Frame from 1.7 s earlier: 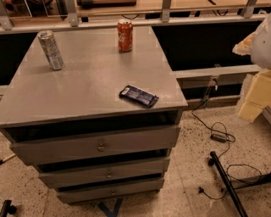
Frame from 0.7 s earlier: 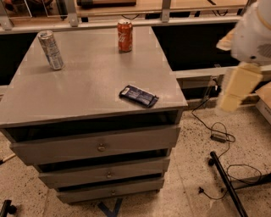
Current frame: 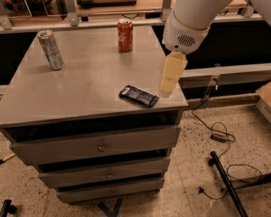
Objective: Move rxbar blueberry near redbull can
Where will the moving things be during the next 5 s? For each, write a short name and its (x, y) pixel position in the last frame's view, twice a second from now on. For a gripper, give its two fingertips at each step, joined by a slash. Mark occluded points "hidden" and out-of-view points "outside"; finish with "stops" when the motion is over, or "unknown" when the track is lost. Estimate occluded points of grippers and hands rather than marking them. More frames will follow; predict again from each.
robot gripper: (164, 95)/(163, 85) (157, 95)/(157, 84) (149, 94)/(150, 83) (138, 93)/(141, 82) (127, 97)/(132, 83) (122, 103)/(130, 86) (123, 105)/(131, 88) (124, 109)/(132, 90) (124, 108)/(133, 92) (125, 105)/(131, 92) (126, 102)/(130, 93)

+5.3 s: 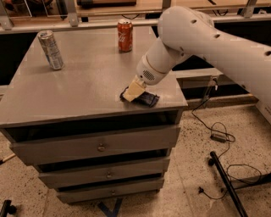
dark blue rxbar wrapper: (140, 97) (140, 96) (133, 81) (124, 58) (119, 47) (112, 45) (97, 50) (87, 54) (82, 58) (79, 60) (79, 62)
robot gripper: (127, 100)/(130, 93) (127, 100)/(130, 93) (120, 85)/(124, 77) (111, 61)/(115, 54) (106, 50)/(110, 43) (99, 48)/(103, 42) (85, 51)/(88, 45) (75, 55)/(79, 49) (70, 58)/(73, 53) (68, 62)/(72, 56) (73, 61)/(76, 54)

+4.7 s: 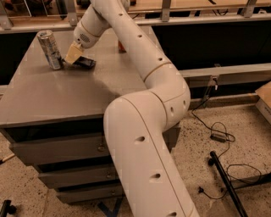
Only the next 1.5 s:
robot gripper: (68, 63)/(71, 57) (75, 61)/(79, 53) (83, 59)/(87, 49) (88, 58)/(92, 47)

